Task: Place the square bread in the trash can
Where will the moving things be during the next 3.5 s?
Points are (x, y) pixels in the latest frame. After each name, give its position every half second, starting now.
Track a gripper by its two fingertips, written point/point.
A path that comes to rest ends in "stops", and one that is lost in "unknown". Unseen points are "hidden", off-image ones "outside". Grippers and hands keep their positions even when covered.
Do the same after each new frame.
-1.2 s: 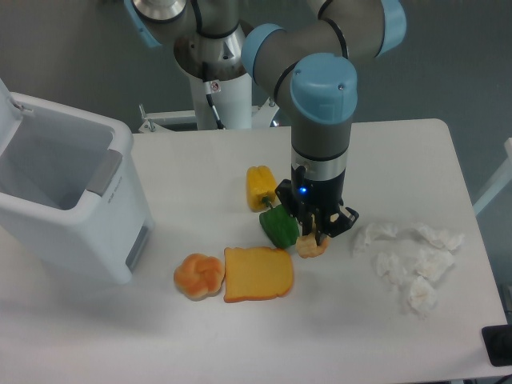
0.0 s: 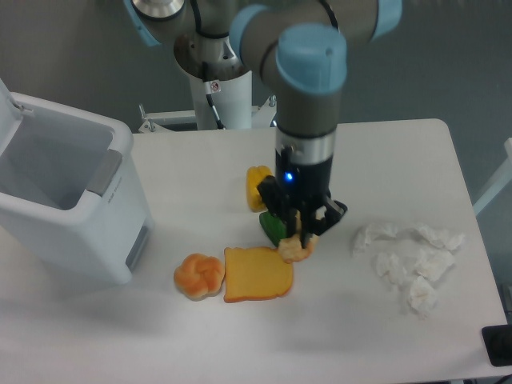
small golden bread piece: (298, 247) (207, 208) (118, 170) (65, 175) hidden hidden hidden hidden
gripper: (309, 247)/(294, 240) (225, 215)/(208, 209) (121, 165)/(102, 158) (71, 148)/(46, 137) (63, 154)/(10, 124) (76, 159)/(23, 132) (222, 191)/(171, 170) (322, 231)/(279, 207)

